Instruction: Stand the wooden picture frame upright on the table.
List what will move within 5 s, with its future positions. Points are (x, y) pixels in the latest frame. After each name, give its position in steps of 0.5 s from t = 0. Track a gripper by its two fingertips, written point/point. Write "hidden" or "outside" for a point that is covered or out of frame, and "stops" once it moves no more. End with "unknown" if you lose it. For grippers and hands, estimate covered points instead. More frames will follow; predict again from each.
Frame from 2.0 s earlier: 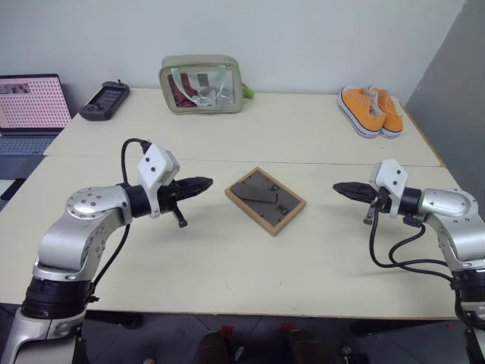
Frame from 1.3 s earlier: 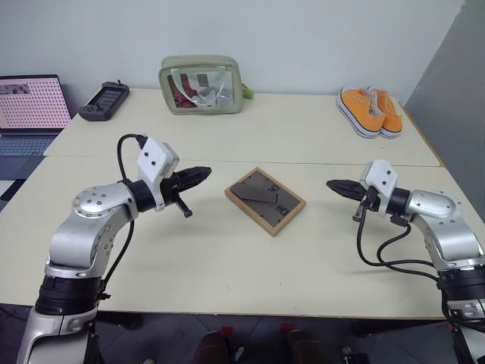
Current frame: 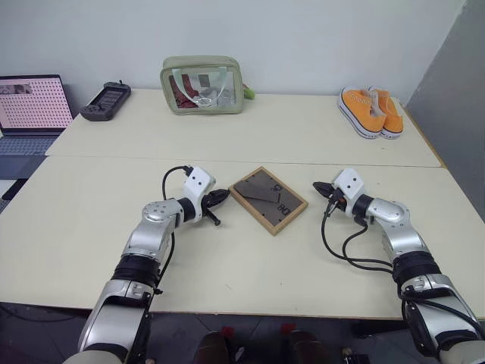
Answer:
left gripper: (230, 191)/(230, 193) (237, 188)/(237, 189) (245, 183)/(245, 184) (249, 183)/(249, 184) (247, 187)/(247, 189) (238, 173)/(236, 175) (241, 175)/(235, 180) (249, 187)/(239, 196) (256, 193)/(241, 205) stops
right gripper: (313, 184)/(314, 183) (304, 203)/(305, 201) (297, 203)/(299, 202) (306, 207)/(307, 206) (302, 208)/(303, 206) (311, 203)/(313, 202) (311, 203)/(312, 201) (308, 204)/(309, 202) (300, 206)/(302, 205) (285, 206)/(286, 205) (285, 207)/(286, 205)

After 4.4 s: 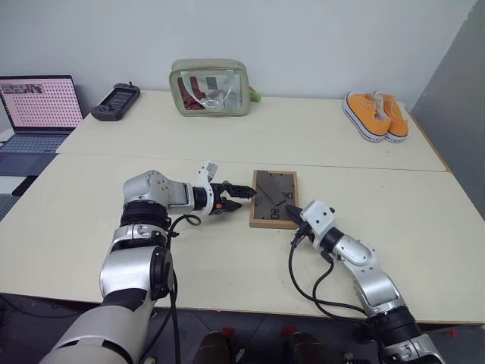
wooden picture frame: (275, 199) (269, 198) (262, 196) (263, 195) (266, 193) (257, 165) (265, 133) (277, 136) (282, 140) (283, 139) (282, 135)
left gripper: (257, 193)/(242, 205) (257, 192)/(243, 204) (257, 191)/(244, 203) (257, 195)/(248, 202) (257, 195)/(251, 200) (247, 171)/(242, 176) (249, 153)/(240, 146) (257, 156)/(248, 146) (262, 161)/(253, 150) (264, 159)/(255, 148) (265, 154)/(256, 145)
right gripper: (285, 206)/(286, 205) (285, 207)/(286, 205) (285, 207)/(286, 205) (287, 207)/(288, 206) (289, 207)/(291, 205) (304, 206)/(305, 204) (317, 184)/(320, 180) (302, 161)/(316, 151) (293, 150)/(311, 137) (289, 147)/(307, 134) (293, 149)/(312, 136)

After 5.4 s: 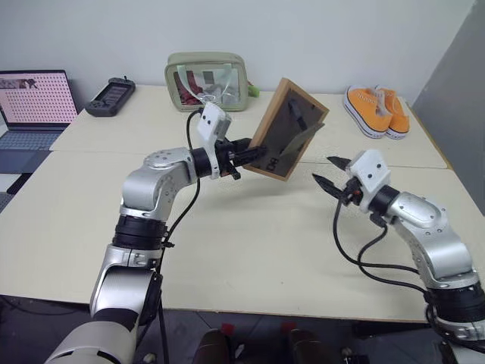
wooden picture frame: (286, 129) (264, 168) (274, 180) (284, 192) (286, 190) (284, 190) (275, 186) (254, 162) (244, 167) (247, 179) (255, 178)
left gripper: (268, 149)/(258, 140) (252, 177)/(246, 182) (260, 185)/(253, 190) (269, 193)/(260, 199) (271, 191)/(262, 197) (272, 187)/(263, 194) (242, 179)/(248, 188) (194, 177)/(219, 190) (182, 177)/(211, 192) (184, 175)/(213, 190) (187, 174)/(215, 188)
right gripper: (312, 174)/(327, 158) (331, 191)/(343, 162) (320, 192)/(327, 164) (309, 192)/(312, 166) (308, 188)/(309, 170) (307, 188)/(307, 172) (298, 187)/(296, 171) (272, 175)/(265, 175) (259, 182)/(251, 192) (261, 192)/(253, 202) (265, 193)/(255, 204)

